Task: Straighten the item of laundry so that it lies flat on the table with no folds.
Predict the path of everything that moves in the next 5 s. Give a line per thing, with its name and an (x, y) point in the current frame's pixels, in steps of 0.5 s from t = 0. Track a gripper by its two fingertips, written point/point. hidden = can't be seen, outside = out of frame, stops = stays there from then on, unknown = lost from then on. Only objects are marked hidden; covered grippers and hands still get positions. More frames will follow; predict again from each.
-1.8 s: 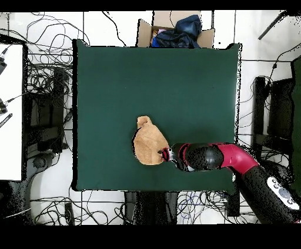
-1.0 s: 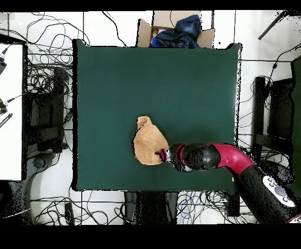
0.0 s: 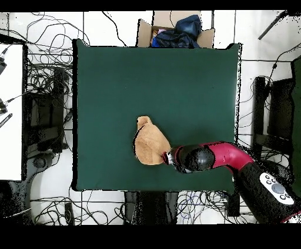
tan towel: (151, 143) (151, 143) (151, 143) (149, 143) (147, 144) (147, 144) (147, 144) (150, 144) (156, 144) stops
gripper: (162, 155)/(169, 153) (162, 155)/(170, 153) (159, 156)/(166, 155) (153, 159)/(160, 158) (155, 160)/(155, 160) (154, 160)/(154, 160) (159, 160)/(159, 160) (164, 154)/(164, 154) (172, 142)/(172, 142) (185, 131)/(185, 131) (183, 119)/(183, 119)

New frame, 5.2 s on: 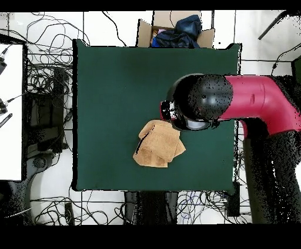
gripper: (177, 111)/(177, 111) (167, 112)/(167, 112) (153, 125)/(153, 125) (142, 131)/(142, 131) (138, 140)/(138, 140) (140, 143)/(140, 143) (142, 137)/(142, 137) (143, 131)/(143, 131) (136, 141)/(136, 141) (133, 145)/(133, 145) (140, 152)/(140, 152)

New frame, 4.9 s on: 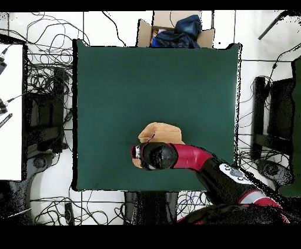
tan towel: (159, 147) (163, 148) (167, 151) stops
gripper: (137, 149)/(137, 149) (148, 157)/(148, 157) (159, 159)/(159, 159) (161, 160)/(161, 160) (156, 160)/(156, 160) (150, 164)/(150, 164) (148, 157)/(148, 157) (145, 149)/(145, 149) (144, 152)/(144, 152) (143, 158)/(143, 158) (146, 159)/(146, 159)

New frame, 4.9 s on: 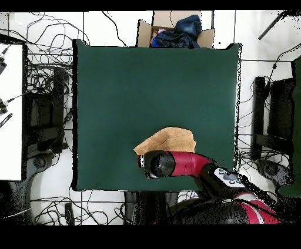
tan towel: (166, 151) (166, 151) (165, 151) (165, 151) (164, 151) (164, 151) (164, 151) (162, 150) (159, 147) stops
gripper: (145, 159)/(145, 159) (148, 158)/(148, 158) (149, 157)/(149, 157) (148, 156)/(148, 156) (146, 155)/(146, 155) (146, 155)/(146, 155) (146, 154)/(146, 154) (143, 152)/(143, 152) (130, 142)/(130, 142) (120, 137)/(120, 137) (118, 137)/(118, 137)

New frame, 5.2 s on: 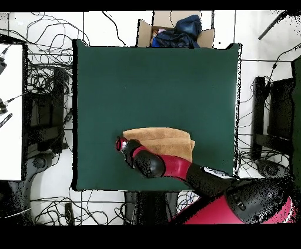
gripper: (119, 136)/(119, 136) (124, 131)/(124, 131) (127, 148)/(127, 148) (132, 153)/(132, 153) (137, 150)/(137, 150) (140, 135)/(140, 135) (131, 139)/(131, 139) (133, 153)/(133, 153) (143, 153)/(143, 153) (146, 150)/(146, 150) (147, 147)/(147, 147)

